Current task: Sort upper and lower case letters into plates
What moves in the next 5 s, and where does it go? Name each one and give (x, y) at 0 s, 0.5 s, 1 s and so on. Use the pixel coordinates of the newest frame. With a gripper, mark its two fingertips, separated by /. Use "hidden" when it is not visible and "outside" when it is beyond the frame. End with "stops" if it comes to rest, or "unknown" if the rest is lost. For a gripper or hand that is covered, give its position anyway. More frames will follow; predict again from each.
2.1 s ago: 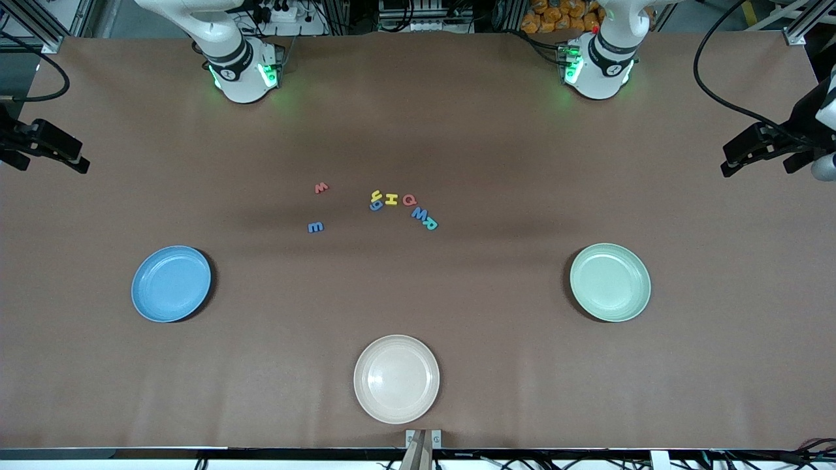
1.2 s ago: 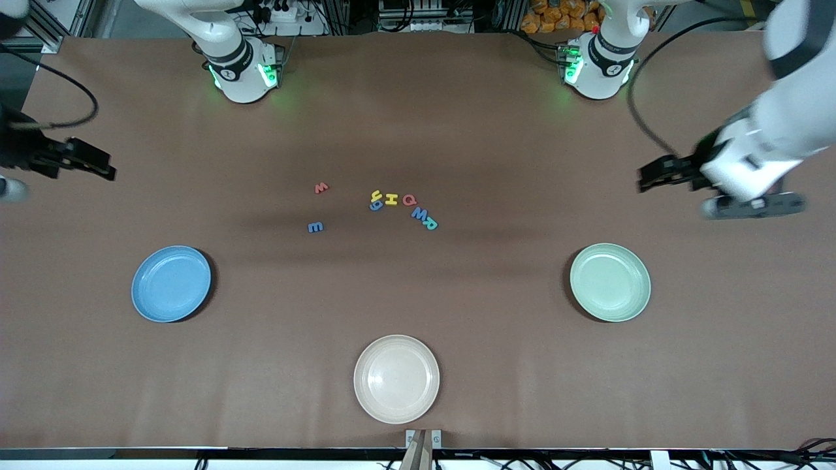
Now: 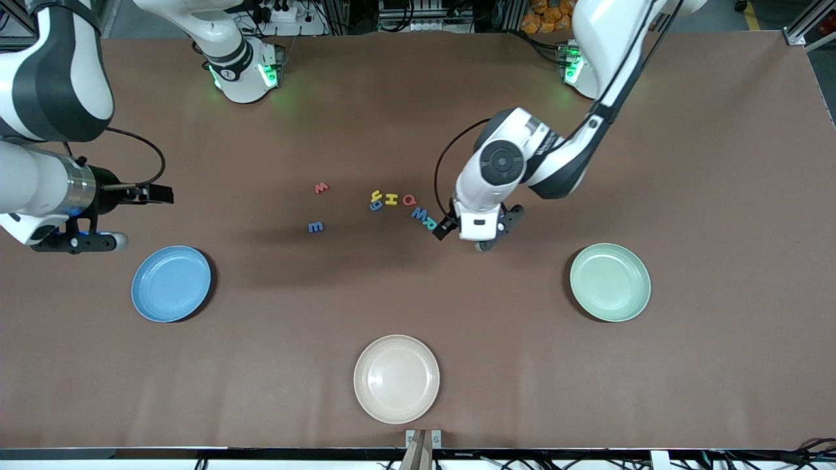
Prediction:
robot's left gripper: (444, 232)/(469, 207) (428, 235)/(448, 211) (425, 234)/(442, 212) (423, 233)/(438, 214) (424, 230)/(433, 220) (454, 247)/(460, 240) (562, 269)/(572, 262) (637, 274)/(647, 270) (613, 280)/(625, 275) (567, 283)/(598, 269) (481, 258)/(510, 237)
robot's right gripper: (125, 199)/(171, 198) (174, 218)/(216, 215) (229, 210)/(270, 210) (272, 202)/(306, 216) (268, 206)/(290, 233) (287, 207)/(304, 235) (313, 210)/(327, 237) (315, 212)/(328, 239) (311, 217)/(322, 244) (311, 217)/(322, 243) (316, 227)/(320, 236)

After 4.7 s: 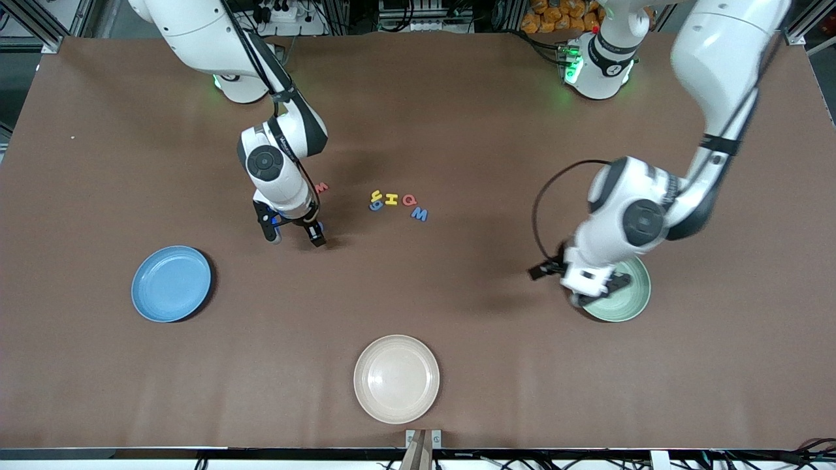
blue lowercase m: (315, 227) (312, 230) (294, 235) (256, 240) hidden hidden (197, 289) (197, 289) (197, 289) hidden (197, 289)
robot's left gripper: (533, 274)/(565, 259) (464, 250)/(490, 226) (427, 232)/(448, 205) (428, 230)/(445, 202) (425, 231)/(439, 202) (419, 229)/(432, 201) (417, 228)/(428, 205) (418, 222)/(424, 210) (417, 221)/(423, 211) (435, 244)/(441, 234) (536, 273)/(546, 263)
robot's right gripper: (312, 220)/(322, 241) (317, 228)/(320, 236) (291, 234)/(296, 242) (241, 241)/(247, 248) (183, 256)/(191, 261) (165, 268)/(174, 272) (150, 258)/(179, 271) (172, 253)/(202, 268) (205, 249)/(235, 267) (238, 244)/(266, 265) (300, 233)/(324, 258)

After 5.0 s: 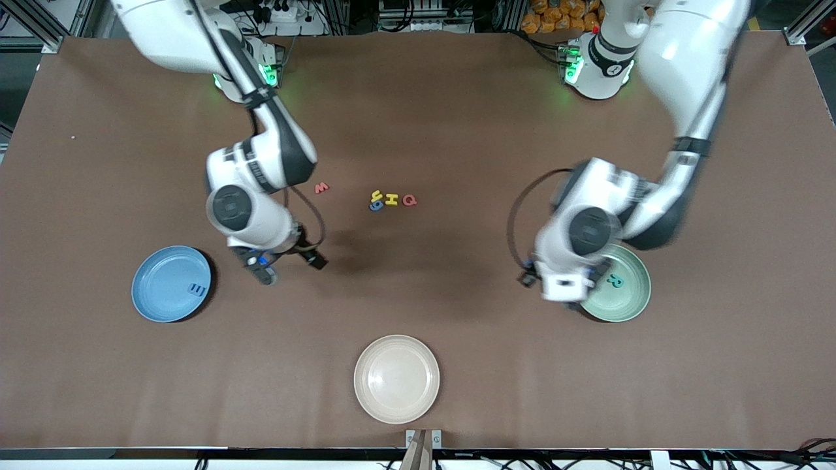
yellow lowercase letter: (376, 196) (376, 196) (376, 196) (376, 196) (368, 203) (355, 213) hidden hidden (349, 215) hidden (348, 216)
robot's left gripper: (530, 271)/(539, 261) (606, 277)/(617, 269) (602, 283)/(622, 269) (592, 287)/(624, 268) (560, 280)/(593, 260) (550, 276)/(583, 256) stops
robot's right gripper: (297, 234)/(321, 259) (354, 211)/(371, 238) (383, 188)/(397, 215) (380, 191)/(394, 217) (377, 193)/(391, 219) (361, 207)/(375, 232) (348, 210)/(362, 237) (340, 211)/(354, 237) (339, 207)/(353, 233) (342, 201)/(356, 227) (351, 205)/(359, 219)

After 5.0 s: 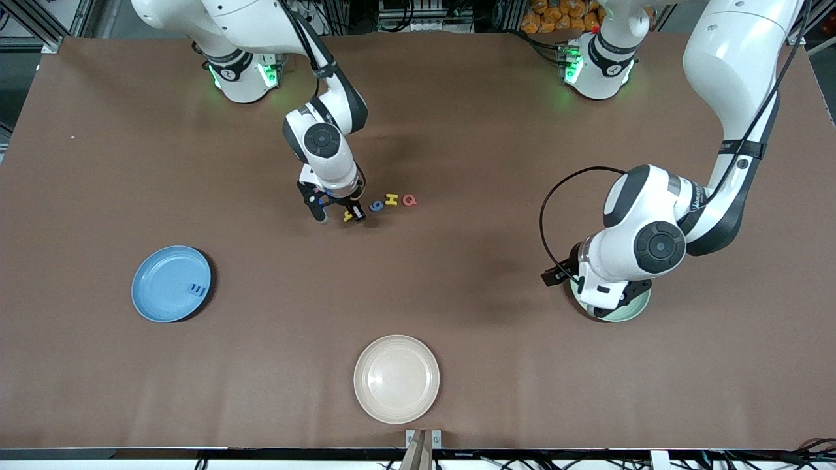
yellow lowercase letter: (349, 215) (328, 224) (298, 236) (227, 266) (178, 286) (170, 295) hidden hidden hidden (174, 298) (174, 298)
robot's left gripper: (550, 275)/(582, 255) (550, 275)/(582, 254) (546, 273)/(578, 253) (503, 262)/(534, 241) (447, 245)/(476, 223) (423, 229)/(451, 208) (420, 225)/(448, 205) (415, 224)/(441, 201) (409, 219)/(427, 192) (407, 220)/(421, 192) (406, 215)/(418, 188)
robot's right gripper: (350, 205)/(359, 219) (351, 212)/(354, 217) (306, 227)/(310, 233) (217, 259)/(222, 263) (178, 281)/(185, 283) (160, 286)/(172, 288) (153, 278)/(189, 283) (175, 261)/(212, 266) (194, 243)/(226, 252) (213, 237)/(246, 245) (213, 238)/(247, 247)

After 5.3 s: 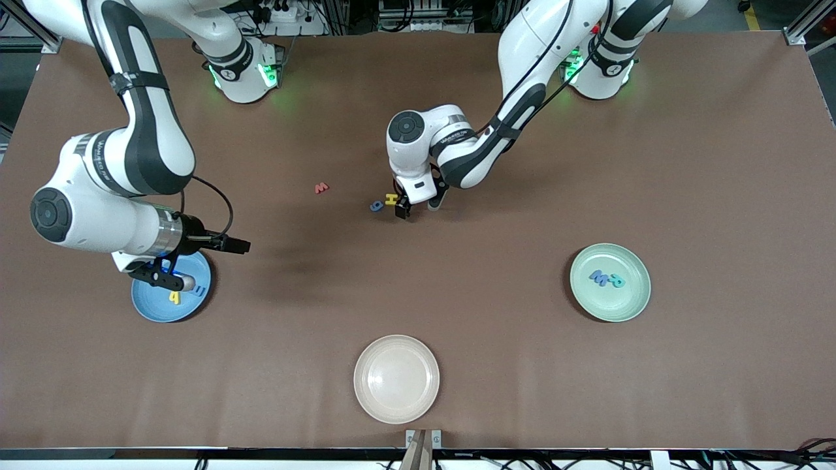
red letter Q: hidden hidden hidden hidden (423, 218) (452, 247) hidden hidden (615, 292) (615, 292) hidden
robot's left gripper: (407, 214)/(419, 187) (404, 212)/(416, 186) (404, 213)/(416, 189) (404, 213)/(414, 193) (410, 215)/(416, 204) (464, 258)/(473, 249) (548, 288)/(560, 280) (613, 292)/(626, 285) (617, 290)/(643, 278) (593, 283)/(628, 268) (552, 277)/(581, 253)
robot's right gripper: (215, 238)/(248, 247) (223, 243)/(256, 252) (260, 243)/(293, 253) (276, 237)/(308, 251) (287, 236)/(316, 252) (322, 224)/(348, 244) (356, 200)/(379, 222) (358, 192)/(380, 213) (359, 194)/(380, 215) stops

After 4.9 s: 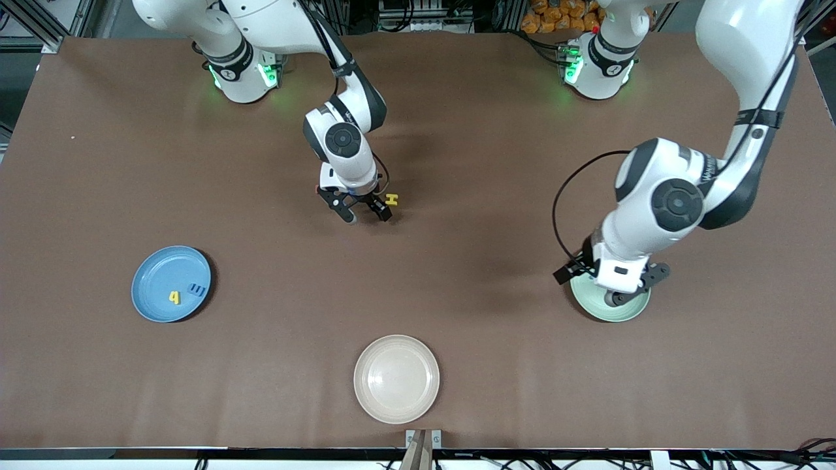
blue lowercase g: hidden (375, 209) hidden hidden hidden (176, 283) stops
robot's left gripper: (562, 278)/(594, 258) (516, 265)/(539, 236) (509, 264)/(529, 232) (469, 250)/(484, 217) (446, 242)/(456, 209) (429, 239)/(435, 206) (419, 233)/(421, 200) (409, 233)/(409, 201) (400, 225)/(401, 194) (395, 217)/(397, 187) (393, 215)/(395, 186)
robot's right gripper: (362, 196)/(383, 217) (376, 206)/(383, 211) (357, 225)/(364, 230) (276, 257)/(284, 262) (183, 271)/(193, 275) (153, 271)/(177, 274) (183, 275)/(217, 279) (223, 265)/(256, 270) (219, 247)/(251, 254) stops

